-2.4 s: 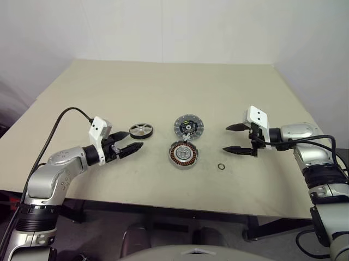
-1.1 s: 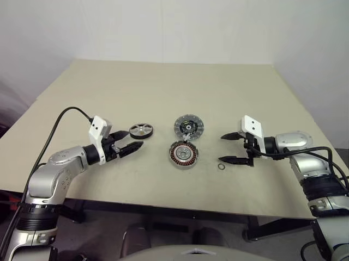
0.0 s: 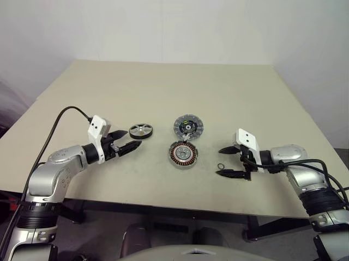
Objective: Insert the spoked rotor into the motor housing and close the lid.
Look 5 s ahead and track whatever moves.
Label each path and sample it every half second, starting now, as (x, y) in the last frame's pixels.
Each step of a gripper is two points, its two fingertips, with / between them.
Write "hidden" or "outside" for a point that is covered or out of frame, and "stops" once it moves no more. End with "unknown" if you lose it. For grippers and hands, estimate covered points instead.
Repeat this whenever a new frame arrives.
small dark ring washer: (221, 166) (221, 166) (221, 166) (221, 166) (221, 165) (220, 163) (206, 142) (193, 141) (185, 144) (180, 147) (178, 149)
left gripper: (128, 132)/(142, 141) (127, 131)/(141, 140) (126, 129)/(140, 139) (125, 129)/(139, 139) (124, 128)/(139, 138) (124, 128)/(138, 138) (123, 127)/(137, 137) (123, 127)/(137, 137) (122, 127)/(136, 136) stops
right gripper: (218, 152)/(215, 172) (219, 152)/(216, 172) (220, 152)/(218, 173) (221, 155)/(219, 173) (220, 158)/(219, 169) (220, 159)/(219, 167) (206, 138)/(204, 145) (193, 137)/(192, 145) (185, 141)/(185, 148) (179, 143)/(180, 151) (178, 145)/(178, 152)

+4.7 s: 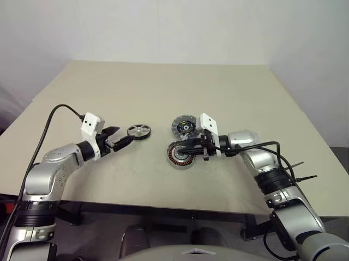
right gripper: (177, 144)/(178, 151) (179, 147)/(179, 154) (180, 149)/(180, 156) (181, 146)/(180, 157) (180, 145)/(180, 158) (177, 148)/(177, 151) stops

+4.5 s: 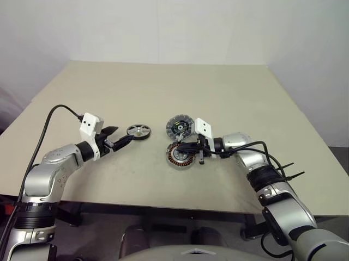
left gripper: (119, 127)/(134, 136) (119, 128)/(134, 136) (119, 128)/(134, 136) (117, 129)/(132, 135) (114, 130)/(129, 133) (113, 131)/(128, 134) stops
right gripper: (176, 147)/(176, 150) (177, 148)/(177, 150) (177, 148)/(177, 151) (183, 141)/(183, 143) (187, 141)/(187, 142) (182, 147)/(182, 149) (177, 147)/(177, 149) (175, 148)/(175, 150) (174, 145)/(174, 147) (177, 145)/(177, 146) (178, 149)/(178, 151)

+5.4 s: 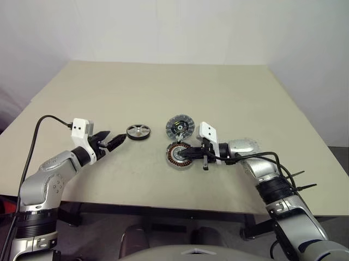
silver spoked rotor: (139, 132) (139, 132) (139, 132) (139, 132) (139, 132) (139, 132) (139, 132) (141, 132) (143, 133) (144, 133) (146, 132)
left gripper: (111, 131)/(126, 134) (110, 131)/(126, 134) (110, 131)/(126, 134) (110, 131)/(126, 134) (110, 131)/(126, 134) (115, 138)/(129, 135) (122, 140)/(136, 131) (130, 135)/(139, 125) (135, 136)/(139, 130) (137, 136)/(139, 134) (136, 136)/(138, 134)
right gripper: (179, 153)/(179, 155) (175, 154)/(175, 156) (170, 144)/(170, 146) (177, 150)/(177, 152) (183, 145)/(183, 146) (189, 142)/(189, 143) (193, 139)/(193, 141) stops

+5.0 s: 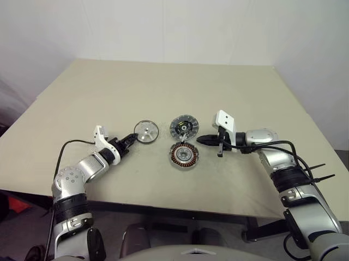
silver spoked rotor: (146, 132) (150, 140) (178, 148) (184, 149) (184, 152) (184, 153) stops
left gripper: (136, 136)/(138, 134) (139, 144)/(141, 141) (165, 151)/(166, 148) (171, 151)/(173, 148) (172, 152)/(174, 148) (167, 149)/(170, 144) (161, 145)/(163, 141) (154, 141)/(156, 139) (153, 139)/(155, 137) (151, 136)/(153, 134) (148, 134)/(150, 132)
right gripper: (196, 139)/(196, 141) (216, 135)/(216, 136) (213, 141)/(213, 142) (213, 140)/(213, 142) (214, 142)/(214, 144) (208, 143)/(208, 145) (197, 146)/(197, 148) (185, 149)/(185, 151) (188, 145)/(188, 147) (193, 141)/(193, 142) (192, 146)/(193, 148)

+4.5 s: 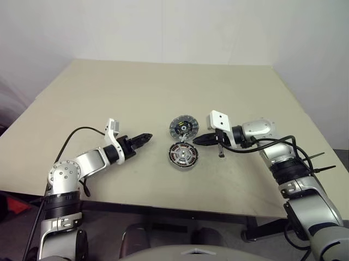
silver spoked rotor: (183, 154) (183, 154) (183, 154) (181, 154) (177, 154) (178, 152) (185, 140) (184, 142) (173, 143) (168, 141) (164, 144)
motor housing with copper coils: (183, 156) (183, 156) (183, 156) (181, 156) (177, 156) (177, 153) (184, 142) (183, 146) (171, 145) (167, 144) (164, 145)
round gray lid with circuit board: (184, 128) (184, 128) (184, 128) (182, 128) (177, 127) (183, 126) (196, 121) (197, 130) (197, 143) (191, 138) (186, 137)
left gripper: (151, 136)/(153, 134) (148, 134)/(150, 132) (145, 131)/(147, 129) (143, 130)/(145, 128) (142, 130)/(145, 128) (142, 130)/(144, 128) (142, 133)/(144, 130) (138, 134)/(140, 132) (134, 135)/(135, 133) stops
right gripper: (193, 141)/(193, 142) (192, 146)/(193, 148) (192, 151)/(193, 153) (189, 154)/(193, 160) (186, 154)/(191, 165) (187, 152)/(190, 162) (188, 143)/(193, 153) (184, 147)/(187, 156) (170, 147)/(168, 151) (159, 144)/(158, 147) (155, 144)/(155, 146)

